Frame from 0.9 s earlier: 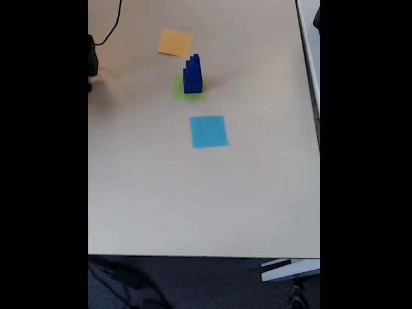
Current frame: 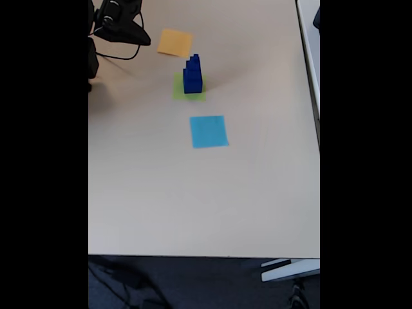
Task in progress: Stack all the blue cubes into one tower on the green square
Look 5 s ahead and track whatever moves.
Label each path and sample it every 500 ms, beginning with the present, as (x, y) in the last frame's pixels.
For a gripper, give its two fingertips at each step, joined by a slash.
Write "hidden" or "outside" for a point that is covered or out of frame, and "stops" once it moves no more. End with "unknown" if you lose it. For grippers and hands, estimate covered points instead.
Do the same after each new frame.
gripper: (151, 44)/(151, 44) (148, 54)/(148, 54) (142, 71)/(142, 71) (144, 73)/(144, 73) stops

